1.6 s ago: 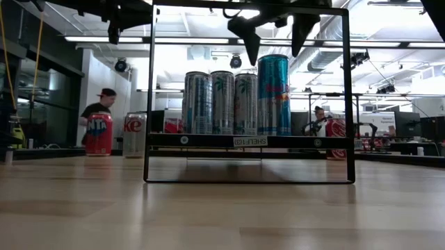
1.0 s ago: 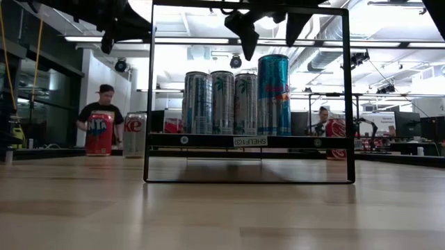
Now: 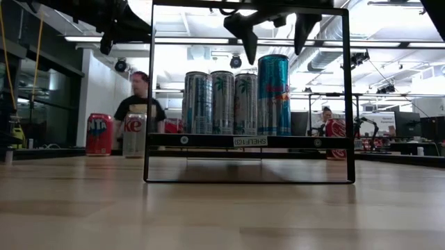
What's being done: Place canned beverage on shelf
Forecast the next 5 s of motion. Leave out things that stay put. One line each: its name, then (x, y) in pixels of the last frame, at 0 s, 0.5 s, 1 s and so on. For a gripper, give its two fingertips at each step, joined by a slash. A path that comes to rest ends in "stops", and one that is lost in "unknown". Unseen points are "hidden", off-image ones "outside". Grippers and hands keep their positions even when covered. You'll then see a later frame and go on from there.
blue and silver Red Bull can: (274, 97) (274, 97) (272, 98) (268, 99) (263, 101) (260, 102) (258, 102) stops
robot's right gripper: (295, 54)/(252, 65) (291, 68)/(249, 76) (289, 68)/(253, 76) (289, 69)/(259, 76) (264, 74)/(252, 78) (254, 78)/(266, 85) (251, 77)/(264, 84) (250, 76)/(264, 85) (255, 66)/(262, 79) (261, 61)/(252, 72) (267, 60)/(244, 68)

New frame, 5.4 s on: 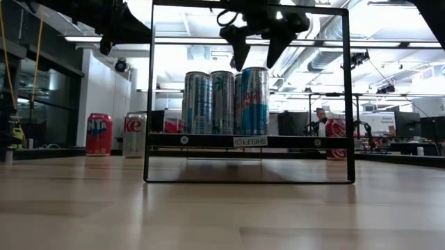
robot's left gripper: (152, 41)/(153, 38) (153, 43)/(154, 40) (157, 50)/(158, 47) (160, 38)/(161, 35) (160, 38)/(161, 34) (160, 38)/(161, 34) (160, 38)/(161, 35) (160, 38)/(161, 35) (160, 38)/(161, 35) (163, 27)/(164, 23) (163, 27)/(164, 23)
robot's right gripper: (267, 67)/(238, 71) (271, 78)/(240, 82) (265, 80)/(245, 82) (258, 82)/(253, 86) (255, 82)/(254, 86) (252, 81)/(250, 85) (253, 78)/(250, 85) (252, 39)/(253, 50) (308, 51)/(307, 67) (301, 84)/(307, 103) (277, 93)/(277, 93)

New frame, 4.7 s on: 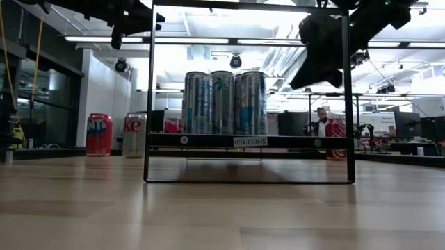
blue and silver Red Bull can: (254, 105) (250, 105) (247, 105) (245, 106) (244, 106) (239, 106) (233, 106) (232, 106) (230, 106) (228, 106) (225, 106)
robot's left gripper: (163, 27)/(164, 23) (163, 27)/(164, 23) (163, 27)/(164, 24) (163, 27)/(164, 24) (163, 27)/(164, 24) (163, 27)/(164, 24) (163, 27)/(164, 24) (163, 27)/(164, 24) (163, 27)/(164, 24) (163, 27)/(164, 24) (162, 15)/(162, 10)
robot's right gripper: (291, 86)/(292, 88) (266, 106)/(266, 106) (260, 112)/(260, 112) (258, 113)/(258, 113) (257, 111)/(257, 111) (251, 102)/(251, 102) (239, 107)/(239, 107) (248, 108)/(248, 108) (241, 100)/(241, 100) (239, 96)/(239, 96) (264, 83)/(264, 83)

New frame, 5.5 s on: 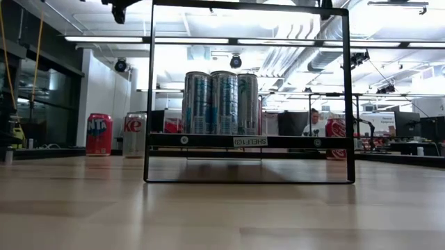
robot's left gripper: outside outside outside outside outside outside outside (160, 1)/(160, 1) (160, 5)/(160, 5) stops
robot's right gripper: outside outside outside/(274, 3) outside/(274, 6) outside/(275, 11) outside/(280, 26) outside outside outside outside outside

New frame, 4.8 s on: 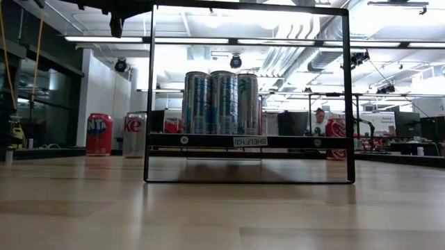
blue and silver Red Bull can: hidden hidden hidden (261, 33) (272, 82) (286, 90) stops
robot's left gripper: (160, 6)/(160, 6) (160, 6)/(160, 6) (160, 6)/(160, 6) (160, 6)/(160, 6) (160, 5)/(160, 5) (160, 5)/(160, 5) (160, 6)/(160, 6) (160, 6)/(160, 6) (159, 7)/(159, 7) (159, 11)/(159, 11) (157, 21)/(157, 21)
robot's right gripper: outside outside outside (271, 1)/(281, 23) (284, 53)/(296, 67) (294, 59)/(305, 75) (294, 53)/(302, 75) (343, 8)/(315, 33) (316, 54)/(280, 58) (297, 57)/(261, 60) (302, 61)/(268, 65)

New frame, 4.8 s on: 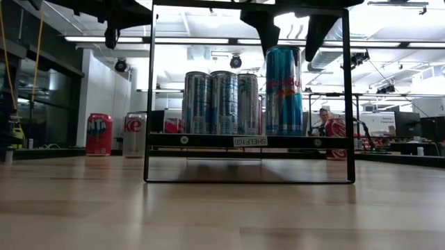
blue and silver Red Bull can: (284, 92) (283, 92) (281, 91) (278, 91) (276, 91) stops
robot's right gripper: (306, 62)/(269, 66) (298, 61)/(271, 64) (284, 61)/(275, 69) (278, 60)/(281, 71) (279, 57)/(278, 72) (284, 51)/(275, 71) (293, 50)/(265, 63) (302, 48)/(260, 55) (295, 51)/(251, 52) (294, 64)/(254, 65) (279, 68)/(262, 73)

